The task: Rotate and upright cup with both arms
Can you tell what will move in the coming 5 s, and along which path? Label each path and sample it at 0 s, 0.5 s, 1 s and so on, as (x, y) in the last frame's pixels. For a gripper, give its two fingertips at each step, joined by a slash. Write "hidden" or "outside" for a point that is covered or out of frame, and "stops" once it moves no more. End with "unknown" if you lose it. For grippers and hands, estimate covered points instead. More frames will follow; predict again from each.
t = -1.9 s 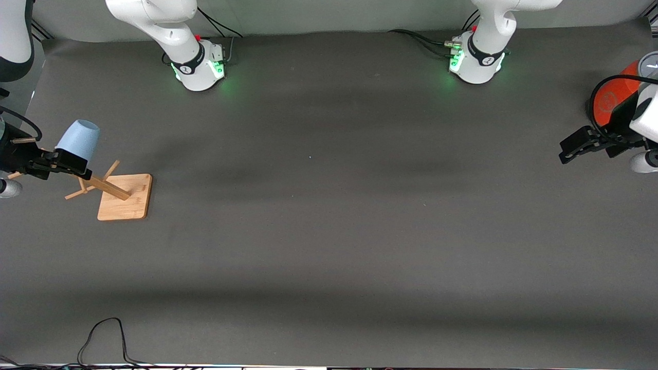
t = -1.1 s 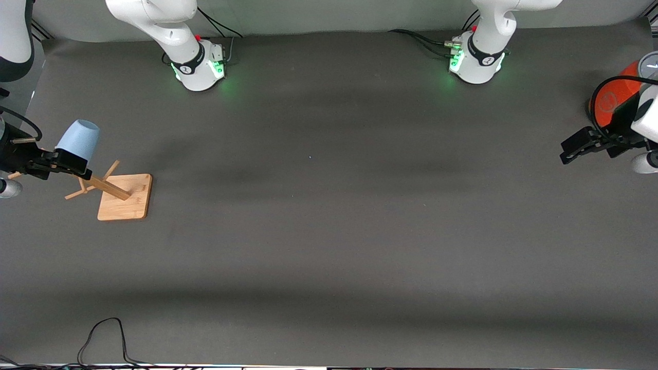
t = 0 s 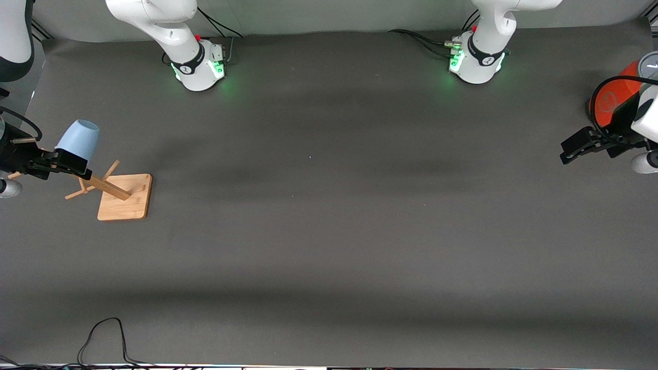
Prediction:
light blue cup: (78, 143) (78, 143) (78, 143) (78, 143) (78, 143) (78, 142) (78, 141) (77, 139) (83, 119) (123, 107) (197, 112)
robot's right gripper: (50, 176)/(89, 176) (50, 176)/(89, 176) (25, 148)/(60, 153) (24, 124)/(51, 137) (48, 137)/(71, 151) (63, 140)/(84, 154) (67, 141)/(85, 153) (67, 138)/(85, 150) (75, 118)/(93, 131) (112, 106)/(132, 120) (188, 102)/(207, 116)

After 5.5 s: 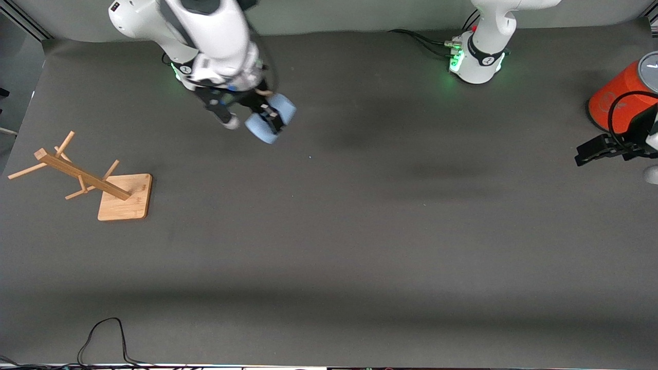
light blue cup: (270, 117) (337, 142) (363, 152) (361, 158) (359, 164) stops
robot's left gripper: (579, 162)/(623, 157) (589, 168)/(630, 160) (589, 170)/(629, 162) (589, 170)/(629, 163) (589, 170)/(629, 163) (594, 171)/(635, 163) (594, 171)/(635, 163) (592, 172)/(633, 164) (548, 179)/(586, 174) (457, 189)/(493, 183) (387, 178)/(419, 168)
robot's right gripper: (260, 114)/(278, 132) (325, 132)/(338, 153) (355, 142)/(360, 163) (353, 149)/(354, 169) (353, 155)/(354, 175) (352, 154)/(353, 178) (353, 155)/(353, 179) (355, 143)/(355, 169) (303, 132)/(313, 164) (176, 138)/(201, 163) (85, 157)/(118, 166)

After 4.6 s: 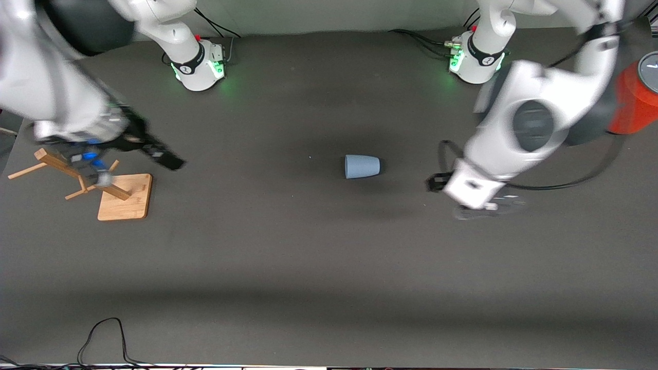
light blue cup: (362, 166) (362, 166) (362, 166) (362, 166) (362, 167) (363, 168) hidden hidden hidden hidden (345, 170)
robot's left gripper: (437, 189)/(472, 182) (380, 176)/(411, 164) (351, 165)/(377, 152) (340, 171)/(364, 158) (342, 168)/(363, 157) (358, 162)/(364, 159) (359, 162)/(361, 160) (377, 176)/(380, 175) (387, 173)/(390, 172) (360, 162)/(362, 161) (354, 165)/(356, 164)
robot's right gripper: (152, 142)/(179, 164) (77, 160)/(111, 166) (68, 166)/(106, 167) (63, 167)/(101, 167) (61, 168)/(99, 166) (62, 169)/(100, 168) (62, 172)/(100, 170) stops

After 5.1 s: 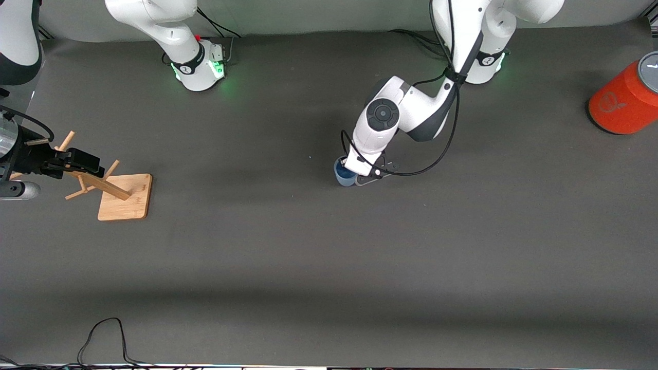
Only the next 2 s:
robot's left gripper: (353, 165)/(358, 163) (341, 166)/(364, 157) (369, 182)/(397, 170) (473, 204)/(509, 194) (548, 184)/(592, 183)

